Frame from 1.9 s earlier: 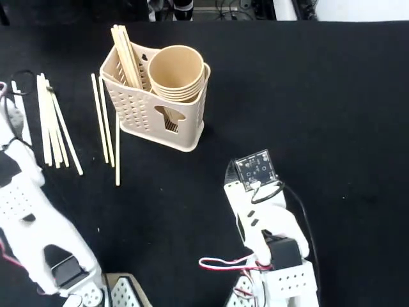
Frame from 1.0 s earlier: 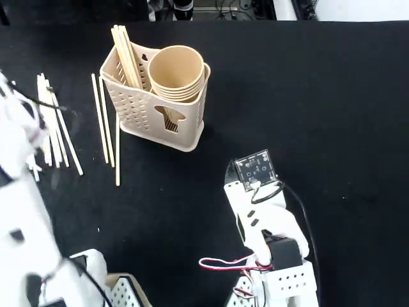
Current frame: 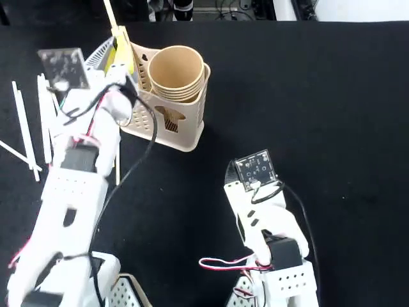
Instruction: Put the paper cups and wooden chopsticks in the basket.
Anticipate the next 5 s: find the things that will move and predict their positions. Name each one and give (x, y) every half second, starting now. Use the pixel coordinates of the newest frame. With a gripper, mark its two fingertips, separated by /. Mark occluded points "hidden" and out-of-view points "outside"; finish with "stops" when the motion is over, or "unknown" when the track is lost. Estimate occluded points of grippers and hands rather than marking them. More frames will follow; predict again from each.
wooden chopstick: (121, 48) (141, 80) (141, 72) stops
wooden chopstick: (10, 150) (10, 150) hidden (10, 150) (10, 150) (8, 151) (16, 129) (32, 91) (85, 56) (115, 45) (109, 38)
left gripper: (114, 36)/(121, 31) (119, 47)/(137, 42) (47, 66)/(72, 51) (10, 110)/(23, 94) (0, 135)/(5, 124) (0, 139)/(3, 134) (9, 119)/(13, 115) (24, 82)/(30, 79) (74, 43)/(80, 37) (109, 39)/(115, 33) (101, 27)/(107, 25)

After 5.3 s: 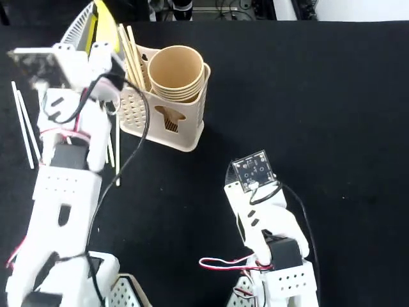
wooden chopstick: (105, 27) (127, 55) (139, 70) (142, 72) stops
wooden chopstick: (22, 125) (22, 125) hidden hidden hidden hidden (5, 101) (30, 61) (52, 49) (70, 35) (93, 26)
wooden chopstick: (32, 134) (32, 134) (32, 134) hidden hidden hidden (9, 107) (34, 66) (57, 53) (75, 38) (97, 28)
left gripper: (92, 3)/(97, 0) (108, 29)/(129, 22) (56, 52)/(81, 41) (17, 76)/(39, 65) (18, 100)/(35, 91) (15, 110)/(27, 104) (5, 98)/(13, 95) (28, 60)/(36, 56) (45, 42)/(58, 40) (59, 19)/(70, 18) (78, 4)/(89, 2)

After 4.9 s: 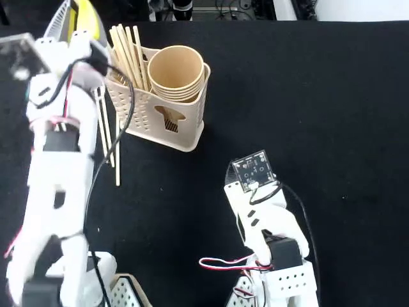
wooden chopstick: (83, 22) (120, 36) (124, 50) (126, 64) (127, 78) stops
wooden chopstick: (87, 26) (125, 36) (130, 47) (133, 58) (136, 69) stops
wooden chopstick: hidden (46, 120) (46, 120) (46, 120) (46, 120) hidden (32, 120) (25, 108) (31, 78) (57, 54) (73, 52)
wooden chopstick: (57, 123) (57, 123) (57, 123) (57, 123) (57, 123) hidden (35, 125) (31, 122) (71, 147) (77, 143) (80, 140)
wooden chopstick: hidden (43, 120) (43, 120) (43, 120) (43, 120) hidden (47, 130) (47, 130) (47, 130) hidden hidden
wooden chopstick: hidden (52, 119) (52, 119) (52, 119) (52, 119) hidden (36, 124) (36, 124) (36, 124) hidden hidden
wooden chopstick: hidden (50, 123) (50, 123) (50, 123) (50, 123) hidden (42, 132) (42, 132) (42, 132) hidden hidden
left gripper: (69, 0)/(78, 0) (103, 13)/(119, 8) (82, 44)/(100, 38) (57, 76)/(76, 69) (32, 108)/(53, 100) (37, 114)/(45, 111) (23, 101)/(29, 98) (18, 85)/(26, 82) (27, 74)/(34, 71) (51, 44)/(59, 42) (54, 28)/(63, 24)

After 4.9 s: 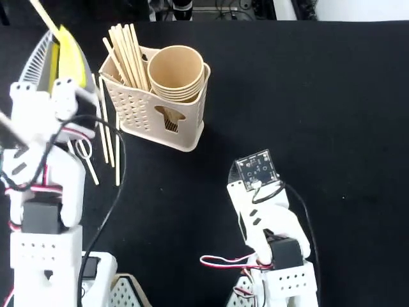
wooden chopstick: (72, 54) (86, 38) (99, 22) (115, 22) (119, 37) (127, 67) (128, 74) stops
wooden chopstick: hidden hidden (36, 124) (36, 124) (36, 124) (36, 124) (36, 124) hidden hidden hidden (25, 128)
wooden chopstick: hidden hidden (42, 132) (42, 132) (42, 132) (42, 132) (42, 132) hidden hidden hidden (33, 139)
left gripper: (52, 30)/(61, 26) (69, 16)/(76, 14) (85, 3)/(92, 2) (104, 1)/(109, 0) (110, 17)/(117, 16) (110, 37)/(128, 34) (40, 57)/(62, 46) (23, 81)/(41, 72) (25, 106)/(36, 100) (19, 119)/(26, 115) (7, 113)/(13, 110)

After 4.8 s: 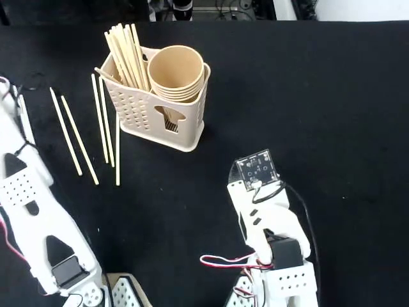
wooden chopstick: hidden hidden (26, 107) (70, 47) (118, 35) (128, 53) (132, 70) stops
wooden chopstick: (25, 128) (25, 128) hidden hidden (25, 128) (25, 128) (25, 128) (25, 128) (26, 128) (27, 128) (17, 123)
left gripper: (10, 115)/(16, 112) (3, 110)/(9, 107) (20, 104)/(27, 101) (52, 29)/(60, 27) (104, 20)/(114, 17) (96, 28)/(115, 23) (50, 54)/(70, 45) (1, 113)/(17, 102) (12, 113)/(25, 106) (22, 114)/(33, 109) (11, 103)/(19, 99)

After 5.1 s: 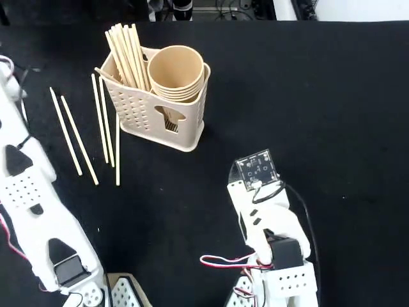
wooden chopstick: (14, 122) (29, 125) (60, 97) (90, 70) (120, 42) (127, 73) stops
left gripper: (8, 100)/(15, 97) (15, 96)/(22, 93) (46, 70)/(53, 68) (76, 44)/(83, 42) (107, 18)/(113, 17) (110, 40)/(133, 36) (0, 82)/(9, 68) (0, 118)/(15, 110) (6, 124)/(27, 116) (27, 111)/(47, 102) (27, 120)/(47, 114)

